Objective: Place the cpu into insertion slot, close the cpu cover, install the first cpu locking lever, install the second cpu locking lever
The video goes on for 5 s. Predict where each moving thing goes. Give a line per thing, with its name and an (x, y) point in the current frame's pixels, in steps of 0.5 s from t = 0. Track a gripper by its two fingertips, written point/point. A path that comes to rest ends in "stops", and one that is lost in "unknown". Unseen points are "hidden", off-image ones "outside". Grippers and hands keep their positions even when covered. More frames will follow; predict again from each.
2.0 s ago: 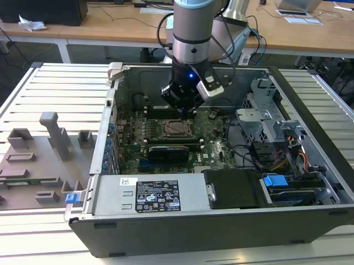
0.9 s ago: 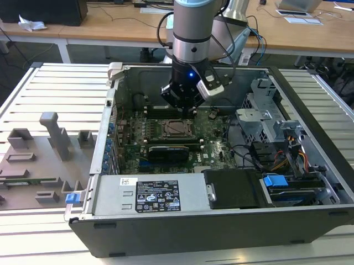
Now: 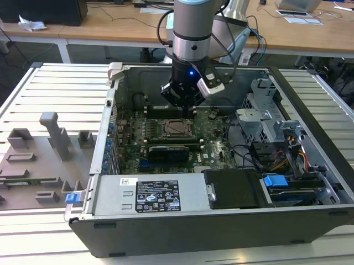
gripper: (185, 117)/(184, 117) (185, 116)/(185, 116) (185, 112)/(185, 112) (185, 110)/(185, 110) (185, 109)/(185, 109) (185, 109)/(185, 109) (186, 109)/(185, 109) (186, 113)/(186, 113) (186, 115)/(186, 115) stops

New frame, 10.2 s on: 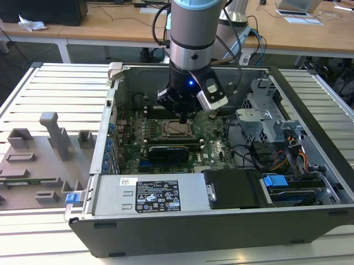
gripper: (183, 122)/(183, 122) (183, 123)/(183, 123) (182, 123)/(182, 124) (181, 125)/(181, 125) (180, 128)/(180, 128) (175, 131)/(175, 131) (168, 134)/(168, 134) (165, 136)/(165, 136) (163, 138)/(162, 138) stops

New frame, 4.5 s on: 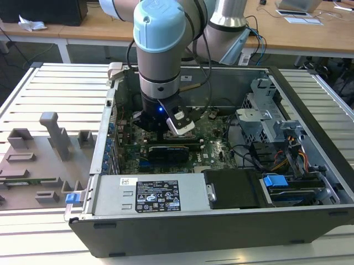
metal cpu locking lever: (162, 132) (162, 132) (162, 132) (163, 132) (164, 131) (166, 132) (172, 132) (176, 135) stops
gripper: (161, 138)/(161, 138) (160, 139)/(160, 139) (160, 138)/(160, 138) (160, 138)/(160, 138) (160, 136)/(160, 137) (162, 135)/(161, 135) (168, 132)/(168, 132) (174, 131)/(174, 131) (174, 129)/(174, 129) (175, 128)/(174, 128) (175, 126)/(174, 126)

